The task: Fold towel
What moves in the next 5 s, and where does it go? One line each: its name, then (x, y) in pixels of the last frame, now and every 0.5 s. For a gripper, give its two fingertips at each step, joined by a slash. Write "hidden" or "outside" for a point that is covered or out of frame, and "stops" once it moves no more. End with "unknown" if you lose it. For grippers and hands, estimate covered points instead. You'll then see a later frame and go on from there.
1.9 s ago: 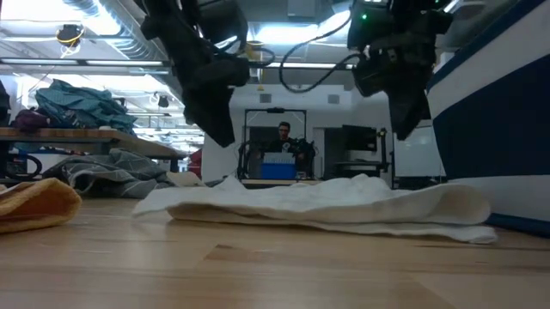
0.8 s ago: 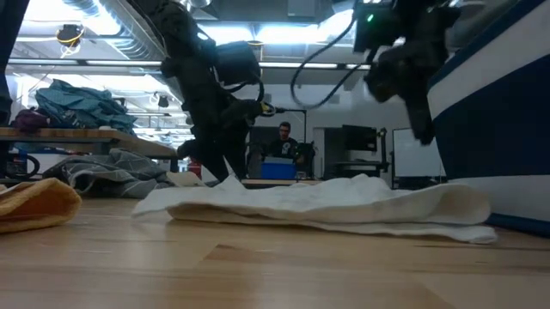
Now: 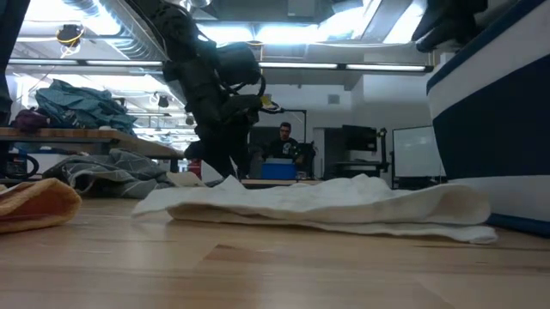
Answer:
white checked towel: (316, 209) (316, 209) (316, 209) (316, 209) (316, 209) (315, 209) (314, 208) (311, 208) (307, 207) (281, 205) (262, 180)
robot's left gripper: (236, 181)/(247, 173) (235, 181)/(247, 173) (234, 186)/(245, 176) (227, 203)/(239, 196) (229, 203)/(241, 196) (230, 203)/(241, 197) (234, 203)/(245, 195) (240, 210)/(252, 202) (250, 208)/(258, 203) (238, 197)/(239, 197) (239, 142)/(239, 141)
robot's right gripper: (412, 43)/(417, 52) (401, 111)/(418, 121) (395, 173)/(410, 178) (372, 177)/(389, 183) (380, 184)/(399, 189) (372, 203)/(394, 211) (364, 203)/(385, 211) (355, 199)/(376, 208) (352, 198)/(369, 206) (360, 200)/(361, 201) (318, 129)/(318, 129)

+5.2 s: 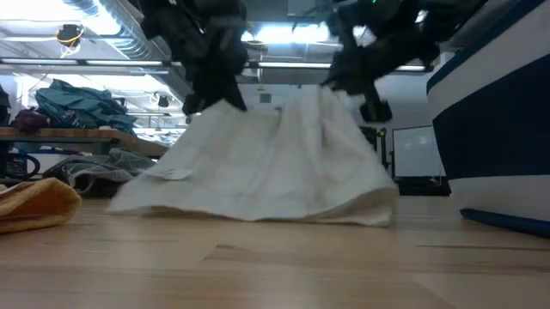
white checked towel: (266, 165) (278, 97) (281, 44) (284, 28) (265, 66) (252, 99) (254, 114) (257, 123) (261, 133) (264, 107) (257, 75)
robot's left gripper: (242, 110)/(242, 110) (231, 31)/(231, 31) outside outside outside (217, 11)/(217, 11) (237, 40)/(237, 40) (245, 49)/(245, 49) (244, 60)/(244, 60) (250, 15)/(250, 15) outside
robot's right gripper: (314, 91)/(314, 92) outside outside outside outside (320, 1)/(321, 2) (311, 47)/(311, 47) (323, 70)/(323, 70) (345, 92)/(345, 93) (351, 45)/(351, 46) outside

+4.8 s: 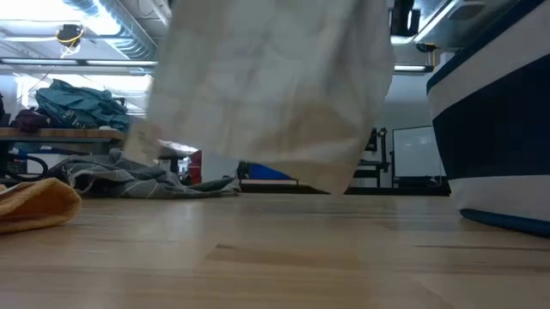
white checked towel: (271, 73) (236, 77) (276, 52) (244, 94) (250, 107) (258, 130) (269, 134) (280, 138) (287, 142) (287, 147) (285, 146)
robot's left gripper: outside outside outside outside outside (245, 52)/(245, 52) (251, 54)/(251, 54) (255, 82)/(255, 82) (246, 65)/(246, 65) (227, 78)/(227, 76) (229, 96)/(230, 96)
robot's right gripper: outside outside outside outside (354, 16)/(354, 17) (334, 78)/(335, 78) (342, 84)/(342, 84) (372, 101)/(372, 102) (398, 84)/(398, 84) (422, 85)/(422, 86) (398, 97)/(398, 98)

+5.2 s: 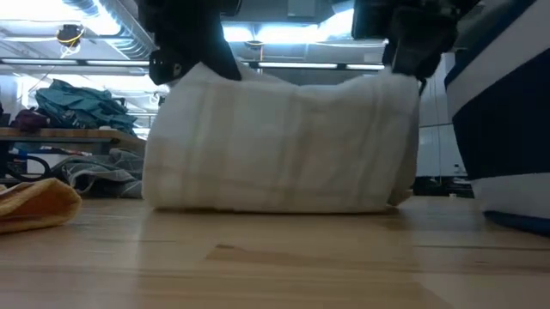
white checked towel: (282, 143) (290, 136) (280, 137) (271, 162) (263, 180) (261, 180) (258, 177) (256, 177) (258, 179) (267, 185) (269, 185)
robot's left gripper: (231, 80)/(231, 80) (231, 78)/(231, 78) (243, 59)/(243, 59) (218, 101)/(218, 101) (181, 173)/(182, 173) (150, 192)/(166, 186) (172, 158)/(187, 149) (157, 126)/(169, 118) (213, 136)/(224, 129) (197, 200)/(209, 198) (204, 182)/(216, 178)
robot's right gripper: (398, 79)/(398, 80) (397, 49)/(396, 50) (387, 80)/(387, 81) (371, 130)/(371, 131) (334, 158)/(334, 158) (331, 172)/(337, 180) (340, 146)/(344, 156) (307, 95)/(310, 108) (296, 154)/(301, 162) (307, 190)/(312, 193) (308, 182)/(312, 185)

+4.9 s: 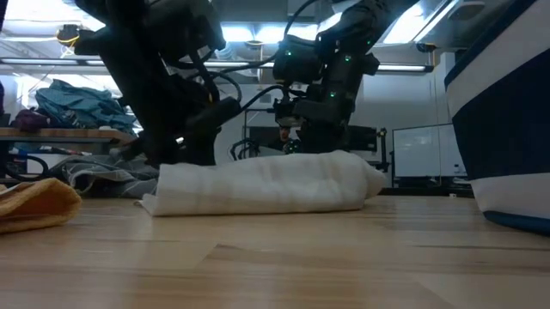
white checked towel: (268, 185) (271, 183) (271, 184) (275, 189) (280, 189) (280, 189) (297, 189) (355, 187) (378, 186) stops
robot's left gripper: (197, 197)/(210, 195) (223, 119)/(233, 109) (210, 151)/(219, 143) (207, 198)/(215, 194) (226, 142)/(233, 131) (240, 139)/(245, 134) (264, 185)/(269, 182) (325, 183)/(334, 179) (378, 149)/(386, 142) (338, 145)/(344, 142) (234, 138)/(234, 134)
robot's right gripper: (308, 190)/(312, 192) (300, 135)/(304, 142) (318, 143)/(320, 147) (339, 198)/(340, 196) (335, 154)/(337, 155) (327, 83)/(329, 91) (328, 74)/(330, 83) (321, 69)/(323, 78) (321, 69)/(323, 78) (322, 19)/(322, 32) (307, 72)/(310, 78)

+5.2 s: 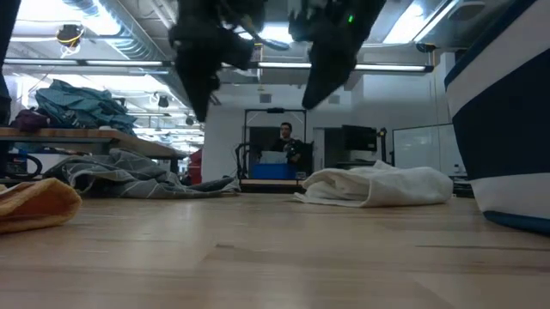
white checked towel: (378, 186) (385, 186) (419, 186) (434, 187) stops
robot's left gripper: (201, 120)/(199, 116) (156, 92)/(155, 88) (124, 91)/(123, 86) (104, 111)/(104, 109) (105, 147)/(111, 145) (98, 166)/(104, 164) (104, 164)/(109, 164) (124, 160)/(130, 158) (124, 160)/(129, 158) (122, 160)/(130, 158) (121, 168)/(131, 167)
robot's right gripper: (305, 109)/(308, 112) (329, 170)/(332, 170) (396, 197)/(395, 197) (371, 157)/(371, 158) (328, 132)/(333, 136) (326, 131)/(330, 135) (326, 131)/(330, 135) (304, 116)/(309, 122) (285, 98)/(291, 105) stops

